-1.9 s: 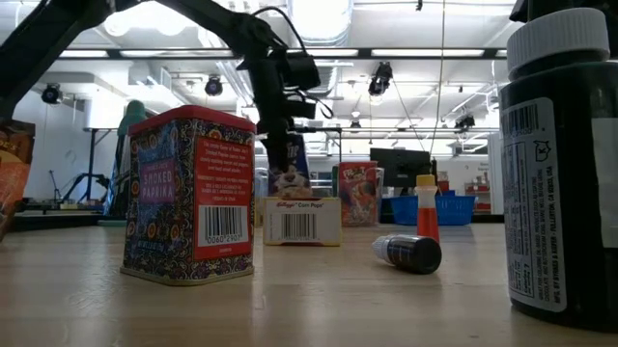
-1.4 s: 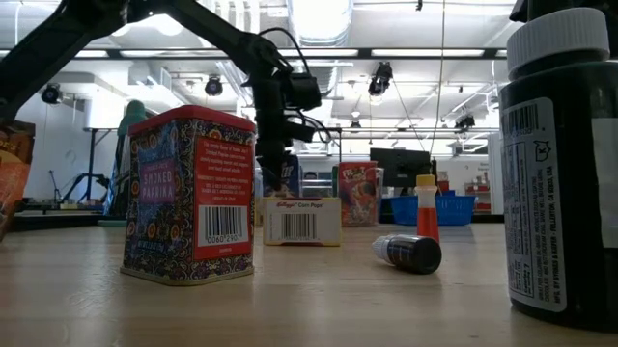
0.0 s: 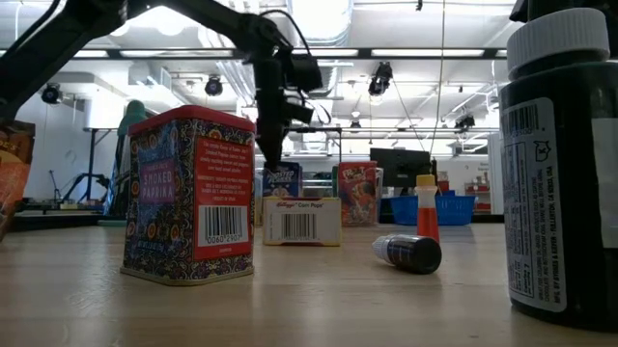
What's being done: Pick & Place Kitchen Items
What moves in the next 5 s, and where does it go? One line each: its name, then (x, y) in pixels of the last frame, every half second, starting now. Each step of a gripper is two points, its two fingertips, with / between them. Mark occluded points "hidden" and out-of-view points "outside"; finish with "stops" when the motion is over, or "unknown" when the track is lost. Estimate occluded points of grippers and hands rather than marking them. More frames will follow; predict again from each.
robot's left gripper: (275, 157)/(271, 163) (282, 118)/(280, 121) (299, 97)/(303, 94) (307, 83)/(326, 77) (301, 130)/(354, 115) (290, 152)/(346, 138) (276, 161)/(337, 148) (260, 166)/(321, 160) (268, 195)/(330, 192) (268, 212)/(330, 212) (290, 231)/(353, 226)

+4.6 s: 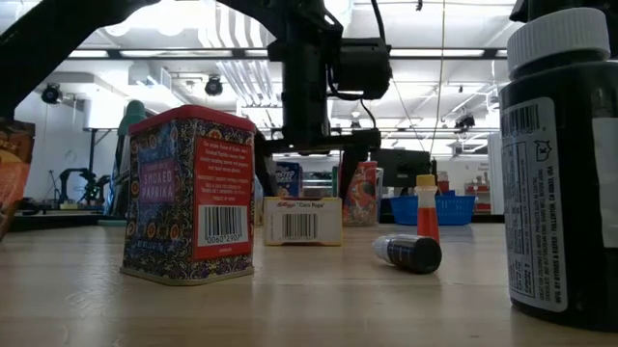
yellow Corn Pops box: (302, 222) (305, 222) (306, 222) (305, 222) (307, 192) (310, 144) (312, 107) (313, 130) (321, 141) (318, 158) (318, 166)
robot's left gripper: (268, 214)/(330, 215) (289, 231)/(351, 227) (287, 230)/(346, 229) (293, 230)/(345, 229) (301, 213)/(342, 216) (309, 133)/(345, 140) (298, 74)/(336, 79) (288, 103)/(323, 105) (304, 116)/(336, 118) (303, 131)/(334, 132) (301, 138)/(331, 140)

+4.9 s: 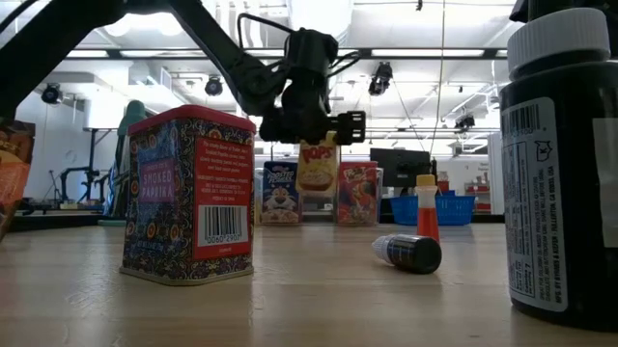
yellow Corn Pops box: (318, 165) (318, 173) (319, 182) (320, 190) (322, 190) stops
robot's left gripper: (302, 136)/(333, 138) (299, 142)/(330, 144) (305, 151)/(336, 153) (306, 161)/(337, 162) (306, 163)/(337, 164) (308, 165)/(340, 165) (307, 164)/(344, 164) (310, 157)/(347, 158) (313, 145)/(351, 145) (317, 105)/(354, 108) (326, 58)/(355, 62)

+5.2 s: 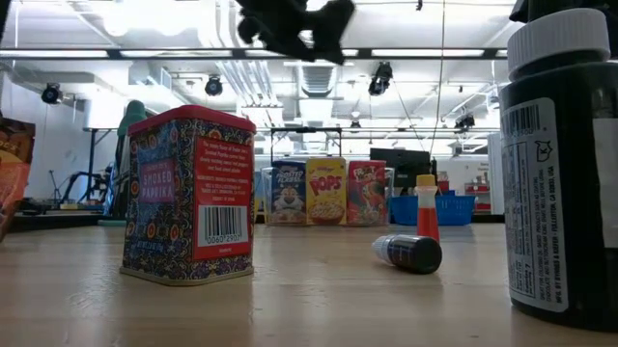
robot's left gripper: (308, 60)/(335, 62) (281, 84)/(309, 70) (302, 96)/(331, 76) (304, 93)/(332, 76) (300, 97)/(329, 78) (300, 84)/(319, 72) (250, 114)/(258, 102) (163, 99)/(144, 88) (75, 65)/(76, 61) (1, 91)/(4, 95) outside

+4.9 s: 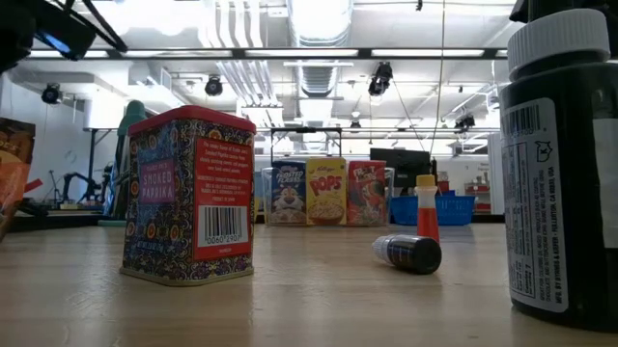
orange and brown snack pouch: (5, 180) (5, 180) (5, 180) (12, 178) (133, 137) (196, 132) hidden hidden hidden hidden hidden
robot's left gripper: outside outside outside outside (138, 117)/(138, 117) (197, 108)/(197, 108) (205, 138)/(205, 138) (214, 162)/(214, 162) (204, 175)/(204, 175) (204, 184)/(205, 185) (204, 179)/(207, 183)

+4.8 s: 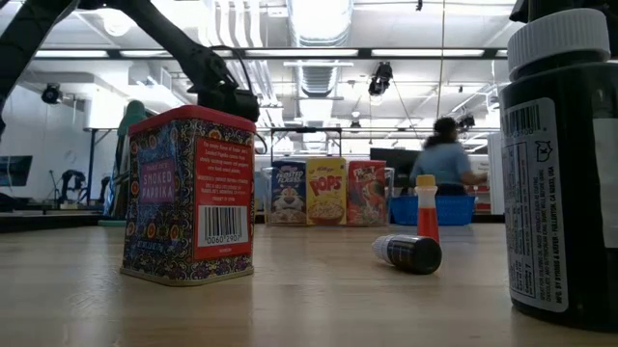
robot's left gripper: (205, 182)/(207, 185) (206, 160)/(209, 164) (203, 118)/(206, 120) (199, 83)/(203, 82) (171, 72)/(180, 69) (103, 78)/(117, 76) (91, 74)/(97, 59) (144, 93)/(120, 76) (190, 110)/(153, 101) (226, 92)/(173, 86) (217, 100)/(158, 95)

